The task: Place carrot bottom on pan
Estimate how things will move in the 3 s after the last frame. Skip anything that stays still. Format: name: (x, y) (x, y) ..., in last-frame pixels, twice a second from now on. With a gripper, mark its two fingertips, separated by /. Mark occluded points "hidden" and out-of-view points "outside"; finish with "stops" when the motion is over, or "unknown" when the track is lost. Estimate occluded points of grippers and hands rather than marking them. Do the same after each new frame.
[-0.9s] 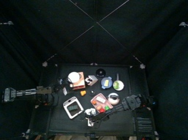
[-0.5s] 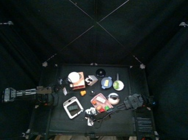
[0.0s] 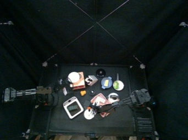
orange carrot piece: (89, 108) (100, 94) (110, 86) (118, 84) (120, 85) stops
right gripper: (90, 110)/(89, 107) (99, 96)/(100, 92) (110, 88)/(111, 85) (118, 86)/(119, 83) (119, 87)/(120, 84) stops

